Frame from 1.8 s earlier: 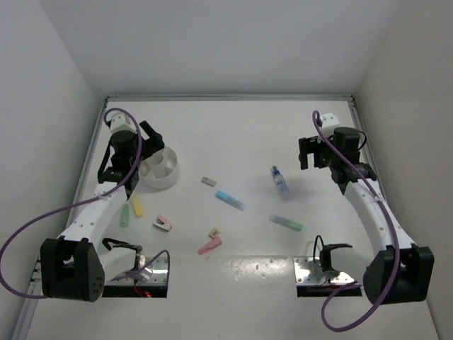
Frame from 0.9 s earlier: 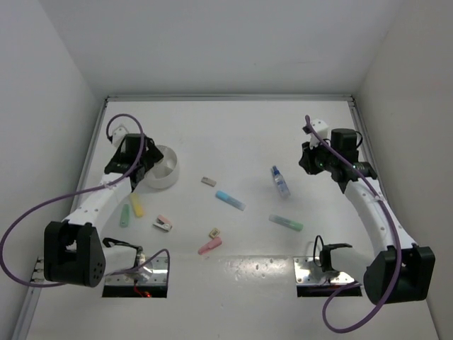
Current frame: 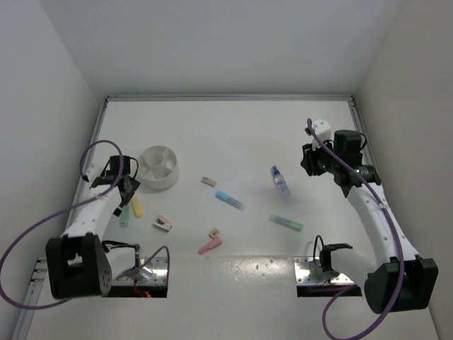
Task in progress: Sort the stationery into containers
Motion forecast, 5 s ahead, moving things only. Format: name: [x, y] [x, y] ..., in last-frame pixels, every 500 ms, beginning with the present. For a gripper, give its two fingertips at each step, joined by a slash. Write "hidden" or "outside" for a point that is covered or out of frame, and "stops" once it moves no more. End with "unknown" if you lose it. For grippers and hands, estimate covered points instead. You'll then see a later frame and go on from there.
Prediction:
yellow highlighter: [136, 205] [136, 205] [136, 205] [136, 205] [139, 204] [130, 180] [137, 158] [142, 157] hidden hidden hidden
robot's left gripper: [118, 209]/[130, 191] [122, 197]/[133, 186] [128, 197]/[137, 189] [129, 197]/[139, 189] [132, 197]/[136, 193] [119, 177]/[123, 173] [123, 136]/[128, 133] [131, 136]/[137, 134] [128, 136]/[134, 133] [131, 138]/[137, 136] [134, 151]/[139, 149]

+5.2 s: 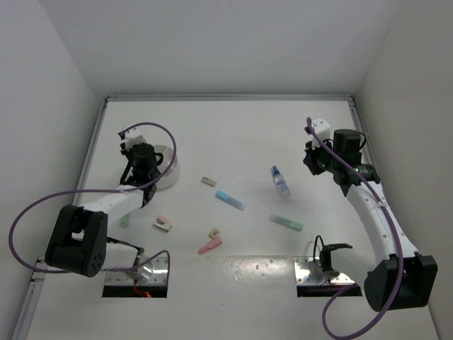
green highlighter with clear cap: [286, 222] [286, 222] [286, 222] [286, 222] [286, 222] [286, 222] [286, 222] [284, 221] [225, 162] [171, 151] [149, 143]
robot's left gripper: [131, 146]/[137, 144] [133, 147]/[139, 144] [130, 145]/[139, 141] [130, 130]/[130, 130] [133, 157]/[153, 146] [134, 165]/[153, 154] [125, 160]/[145, 148] [124, 160]/[144, 148] [117, 159]/[138, 146] [90, 166]/[109, 148] [85, 170]/[103, 150]
robot's right gripper: [304, 160]/[305, 160] [304, 160]/[305, 160] [304, 161]/[305, 160] [296, 166]/[311, 157] [289, 199]/[295, 189] [277, 223]/[280, 207] [272, 221]/[276, 206] [275, 220]/[277, 215] [213, 155]/[214, 151] [160, 142]/[162, 140] [143, 131]/[144, 129]

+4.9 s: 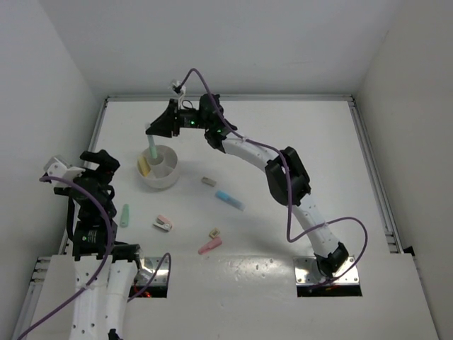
green highlighter with clear cap: [151, 141] [132, 155] [137, 154] [140, 158] [144, 156] stops
blue highlighter: [230, 200] [230, 200] [230, 200] [230, 200] [230, 200] [230, 200] [230, 200] [230, 200] [230, 200] [231, 199] [167, 149]
robot's left gripper: [85, 170]/[103, 150] [88, 169]/[106, 149] [89, 168]/[108, 149] [90, 168]/[108, 149] [90, 168]/[109, 149] [91, 168]/[109, 149] [92, 167]/[111, 149] stops
robot's right gripper: [146, 131]/[147, 129] [127, 147]/[128, 143] [131, 147]/[131, 143] [136, 155]/[137, 151] [135, 159]/[138, 143] [148, 112]/[148, 112] [211, 173]/[214, 156] [229, 204]/[233, 186] [224, 200]/[229, 188] [222, 197]/[224, 193] [156, 142]/[157, 138]

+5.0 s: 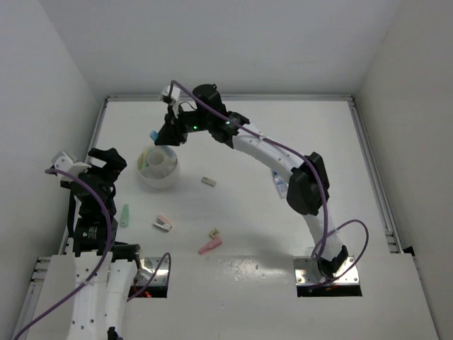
blue highlighter: [162, 144] [150, 149] [142, 146] [136, 145] [136, 148] [139, 154] [141, 159] [142, 162] stops
robot's left gripper: [94, 166]/[113, 148] [92, 167]/[111, 149] [92, 167]/[111, 148] [94, 166]/[113, 148] [94, 166]/[113, 148] [94, 166]/[113, 148] [94, 166]/[113, 148] [95, 166]/[114, 148] [95, 166]/[114, 148] [112, 154]/[112, 154] [134, 163]/[155, 153]
robot's right gripper: [156, 142]/[157, 138] [144, 144]/[146, 141] [130, 131]/[132, 128] [128, 140]/[129, 136] [131, 144]/[132, 141] [133, 151]/[135, 147] [134, 154]/[135, 150] [135, 164]/[136, 155] [133, 166]/[136, 149] [142, 121]/[143, 120] [220, 160]/[225, 148]

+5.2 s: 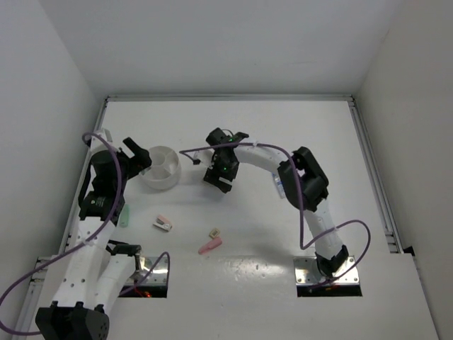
grey eraser: [208, 181] hidden hidden hidden [172, 139] [166, 140] [161, 140] [158, 141] [159, 143] hidden hidden
robot's right gripper: [225, 191]/[230, 175] [210, 188]/[217, 174] [208, 180]/[209, 179] [193, 153]/[195, 151] [168, 146]/[169, 144] [164, 139]/[165, 137] [158, 143]/[159, 141] [156, 142]/[157, 140] [157, 144]/[158, 141] [157, 149]/[160, 141] [179, 146]/[185, 129]

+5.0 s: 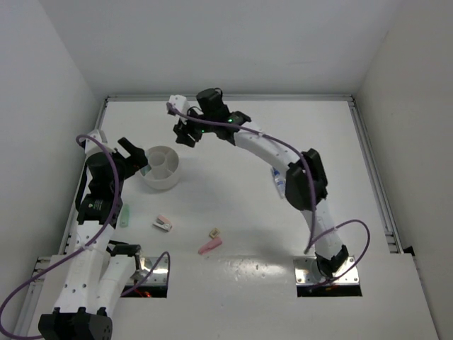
green highlighter with clear cap: [144, 161] [145, 161] [145, 161] [145, 161] [145, 161] [145, 161] [145, 162] [146, 165] [151, 169] [155, 172] [156, 174]
blue highlighter: [142, 164] [142, 164] [142, 164] [142, 164] [142, 164] [142, 164] [142, 166] [143, 168] [145, 172] [149, 174] [152, 175]
small tan eraser: [214, 232] [214, 232] [214, 232] [214, 232] [214, 232] hidden hidden hidden [157, 149] [151, 147] [143, 144]
robot's left gripper: [120, 161]/[141, 149] [124, 159]/[140, 151] [121, 160]/[139, 150] [121, 160]/[139, 150] [122, 160]/[140, 150] [122, 160]/[140, 150] [121, 160]/[139, 150] [120, 160]/[138, 150] [120, 160]/[138, 150] [120, 160]/[138, 150] [110, 159]/[129, 148]
robot's right gripper: [176, 142]/[181, 128] [231, 209]/[226, 201] [225, 228]/[214, 221] [221, 234]/[212, 228] [217, 234]/[210, 229] [199, 195]/[198, 193] [181, 147]/[182, 144] [173, 151]/[174, 149] [166, 148]/[167, 146] [162, 149]/[162, 147] [145, 147]/[146, 145]

